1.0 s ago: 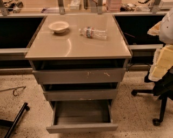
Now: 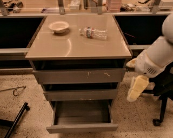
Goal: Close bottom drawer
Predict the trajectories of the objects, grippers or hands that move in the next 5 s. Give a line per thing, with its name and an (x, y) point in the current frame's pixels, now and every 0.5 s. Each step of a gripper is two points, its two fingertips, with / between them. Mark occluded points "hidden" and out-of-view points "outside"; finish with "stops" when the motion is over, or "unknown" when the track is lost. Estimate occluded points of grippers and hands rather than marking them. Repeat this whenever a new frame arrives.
robot gripper with yellow padded fingers: (126, 65)/(130, 100) (121, 74)/(126, 107) (116, 84)/(121, 114) (111, 96)/(118, 126) (107, 106)/(115, 135) (105, 107)/(113, 136) (100, 112)/(105, 137) (100, 116)/(104, 137) (100, 118)/(104, 137) (101, 124)/(105, 137) (101, 127)/(105, 137)

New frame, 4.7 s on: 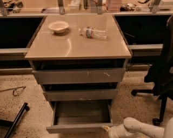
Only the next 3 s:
gray wooden drawer: (82, 117) (82, 116) (82, 116) (82, 113) (82, 110) (82, 108) (82, 106)
robot gripper with yellow padded fingers: (102, 127)/(106, 137) (101, 128)/(104, 137) (99, 129)/(103, 137) (100, 123)/(103, 137) (100, 120)/(103, 137) (95, 115)/(96, 134) (89, 110)/(89, 131)

